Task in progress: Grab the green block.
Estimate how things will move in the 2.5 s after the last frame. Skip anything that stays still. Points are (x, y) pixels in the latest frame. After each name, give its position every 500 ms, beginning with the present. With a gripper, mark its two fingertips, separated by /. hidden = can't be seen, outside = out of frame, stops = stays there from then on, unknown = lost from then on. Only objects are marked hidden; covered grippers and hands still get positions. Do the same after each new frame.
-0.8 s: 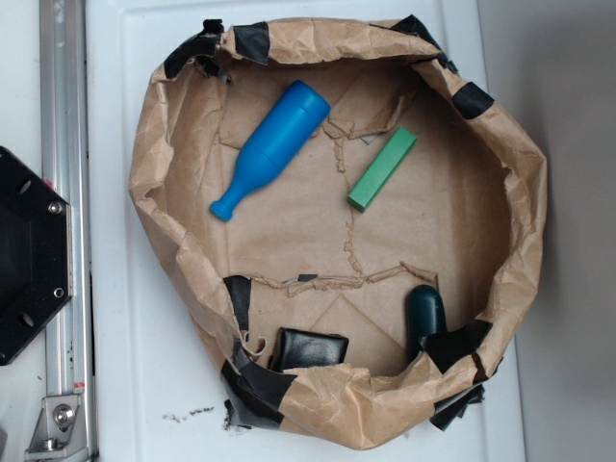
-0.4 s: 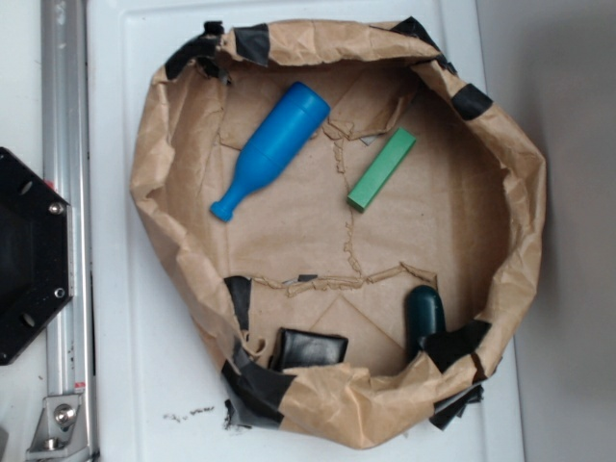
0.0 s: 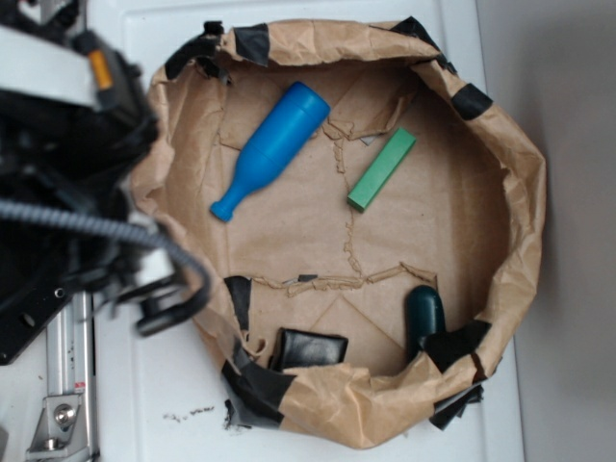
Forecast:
green block: (382, 169) (382, 169) (382, 169) (382, 169) (373, 162) (350, 173)
black robot gripper: (60, 212)/(127, 275) (162, 190)/(225, 249) (265, 168)/(324, 224) (348, 151)/(402, 205) (360, 157)/(384, 180) (336, 167)/(362, 193)

